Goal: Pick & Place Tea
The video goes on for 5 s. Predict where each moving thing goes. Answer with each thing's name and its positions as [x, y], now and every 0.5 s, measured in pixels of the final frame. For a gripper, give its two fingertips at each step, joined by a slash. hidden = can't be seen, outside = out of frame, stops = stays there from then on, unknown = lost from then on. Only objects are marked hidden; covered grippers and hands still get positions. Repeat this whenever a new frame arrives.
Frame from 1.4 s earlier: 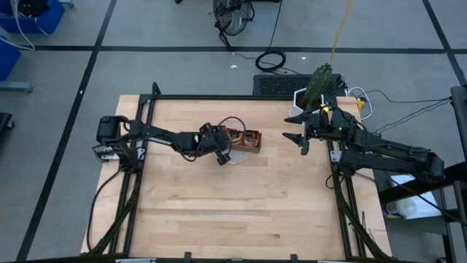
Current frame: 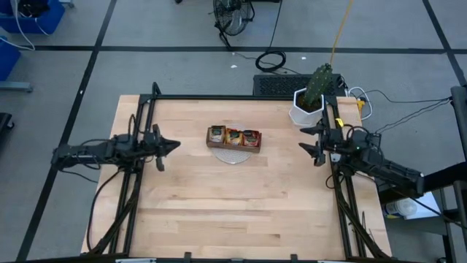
robot's right gripper: [299, 142]/[300, 129] [296, 132]/[301, 122] stops

